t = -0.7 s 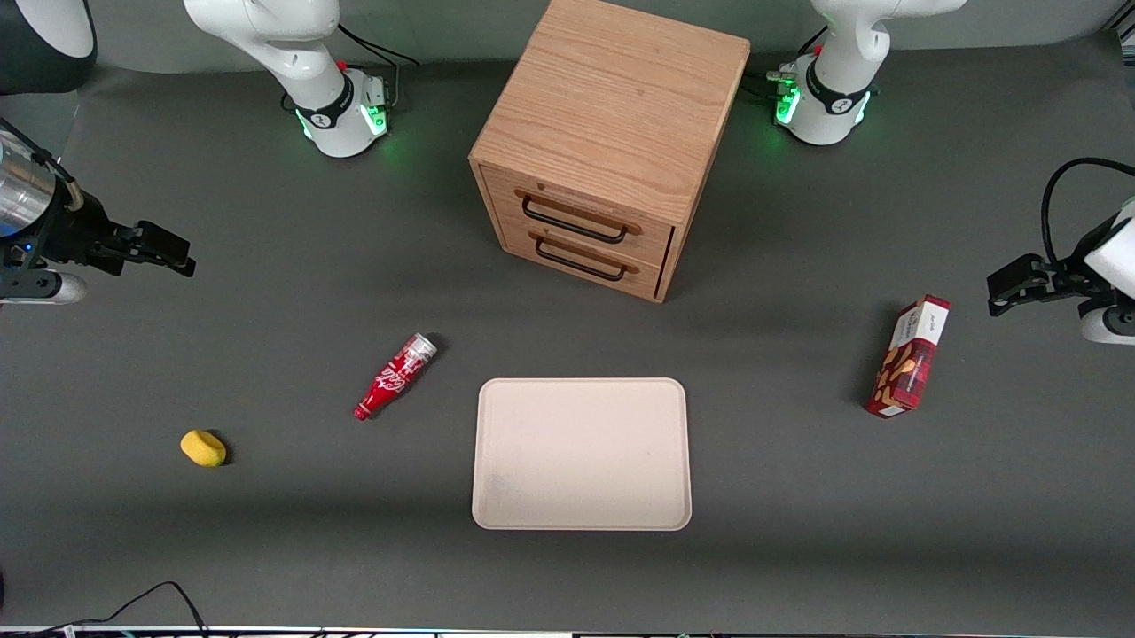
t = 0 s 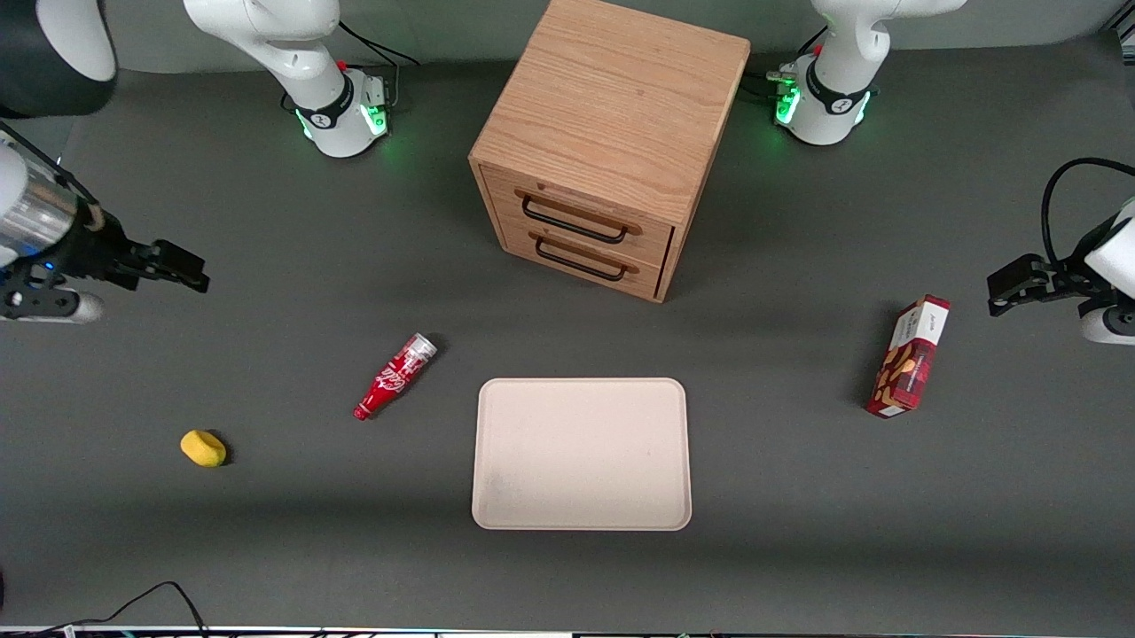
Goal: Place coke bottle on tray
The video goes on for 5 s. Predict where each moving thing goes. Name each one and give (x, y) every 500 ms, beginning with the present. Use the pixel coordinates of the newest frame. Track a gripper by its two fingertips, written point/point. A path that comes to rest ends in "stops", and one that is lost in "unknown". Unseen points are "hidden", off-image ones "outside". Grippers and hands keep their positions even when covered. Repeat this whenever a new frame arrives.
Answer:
red coke bottle: (395, 376) (395, 376) (395, 376) (395, 376) (395, 376) (395, 376) (395, 376) (393, 382) (372, 414) (419, 455) (465, 451)
gripper: (142, 285)/(206, 287) (270, 325)/(324, 342) (357, 344)/(396, 371) (382, 345)/(417, 373) (381, 350)/(414, 378) (386, 358)/(416, 384) (395, 365)/(413, 381) (392, 370)/(411, 386) (357, 400)/(381, 416) (412, 448)/(443, 450) (480, 441)/(508, 439)

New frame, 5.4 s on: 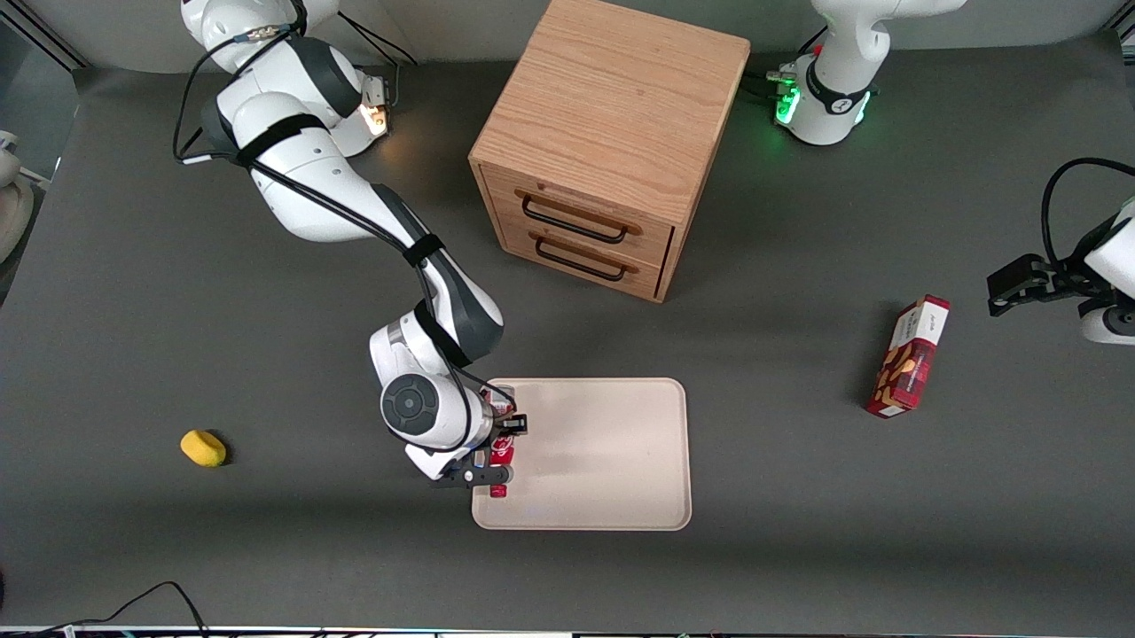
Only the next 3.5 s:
red coke bottle: (500, 441) (499, 441) (504, 441) (505, 441) (505, 441) (508, 441) (514, 441) (527, 441)
gripper: (490, 433)/(517, 431) (489, 436)/(515, 435) (476, 443)/(522, 440) (476, 444)/(522, 441) (470, 454)/(519, 451) (327, 420)/(389, 420) (221, 331)/(280, 333) (213, 299)/(272, 303)

